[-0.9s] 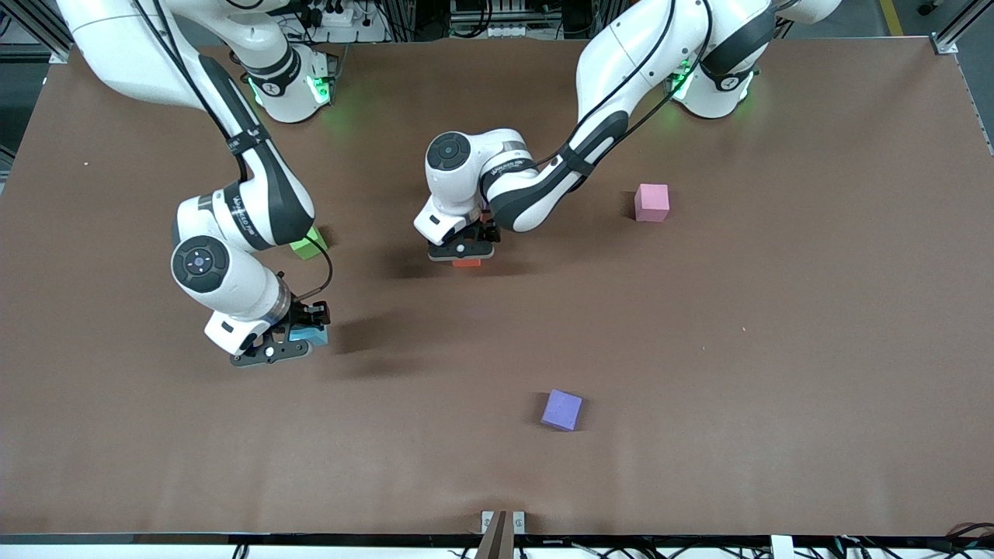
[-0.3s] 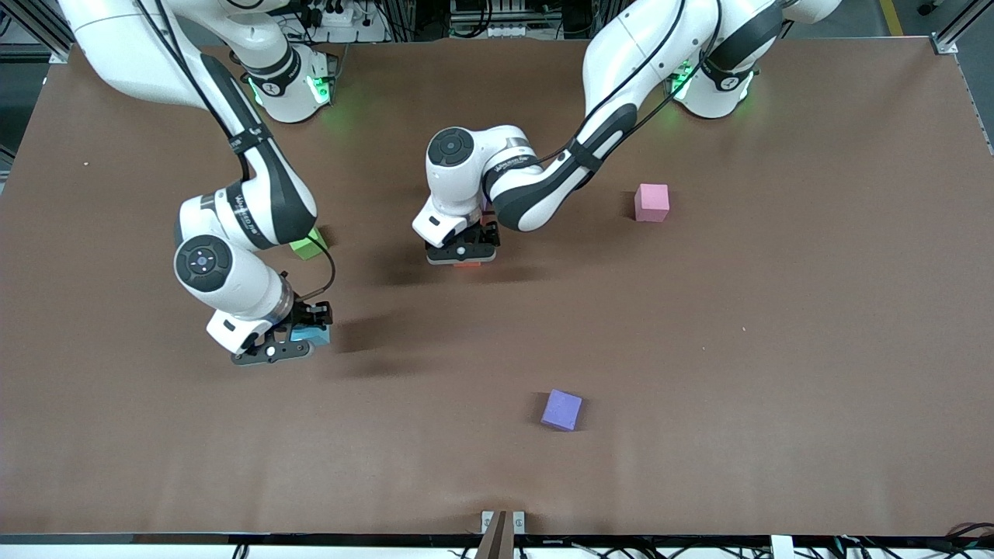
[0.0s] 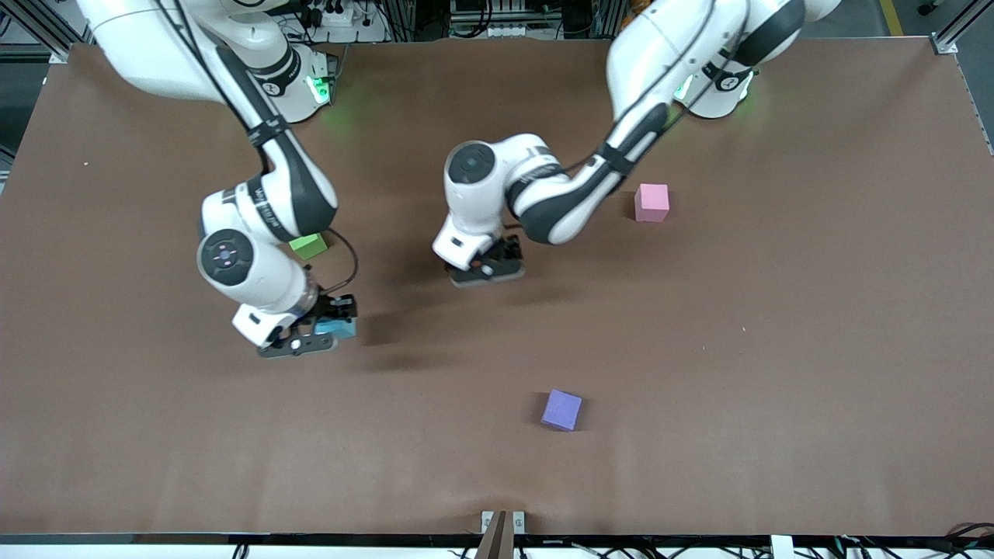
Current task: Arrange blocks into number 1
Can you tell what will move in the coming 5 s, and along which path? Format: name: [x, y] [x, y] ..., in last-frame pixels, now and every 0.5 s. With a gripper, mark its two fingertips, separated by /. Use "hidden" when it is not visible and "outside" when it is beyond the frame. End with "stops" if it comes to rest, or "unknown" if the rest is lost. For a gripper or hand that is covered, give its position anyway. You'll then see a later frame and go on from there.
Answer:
light blue block: [335, 323] [407, 302] [463, 287] [463, 290] [464, 288] [466, 283] [466, 278] stops
robot's left gripper: [461, 272]/[502, 265] [541, 326]/[581, 307] [627, 355]/[669, 333] [682, 360]/[726, 338] [709, 343]/[757, 323] [741, 298]/[793, 287] [781, 263]/[839, 256] [791, 236]/[853, 233] [793, 218]/[857, 218] stops
robot's right gripper: [319, 323]/[346, 319] [393, 299]/[420, 298] [446, 288]/[473, 288] [447, 290]/[473, 290] [446, 289]/[471, 289] [449, 284]/[474, 285] [453, 278]/[478, 279] [454, 275]/[478, 276] [452, 273]/[477, 274] [438, 277]/[479, 281] [405, 284]/[450, 292]

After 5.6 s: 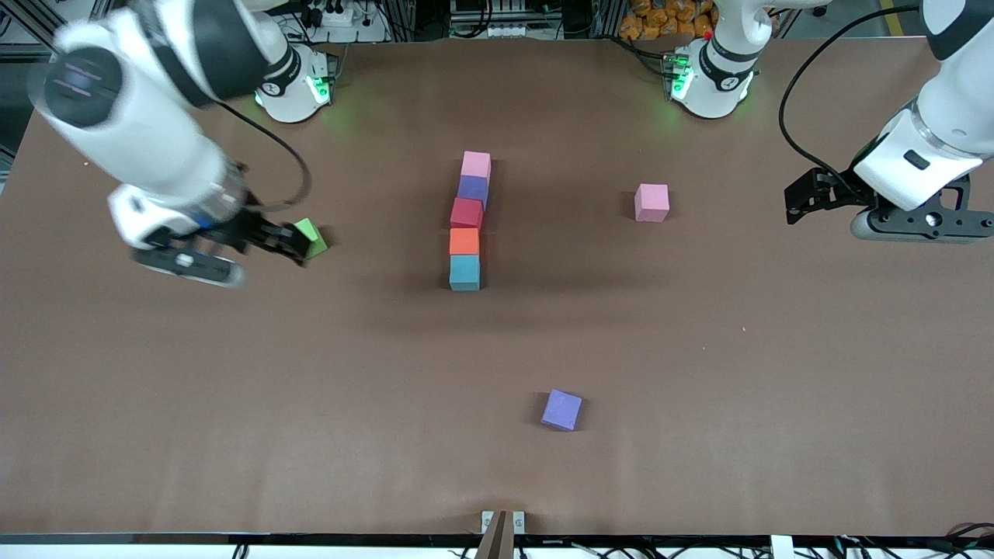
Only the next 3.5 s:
robot's right gripper: [252, 251]/[306, 262] [94, 226]/[156, 227] [56, 218]/[118, 219] [37, 205]/[99, 209] stops

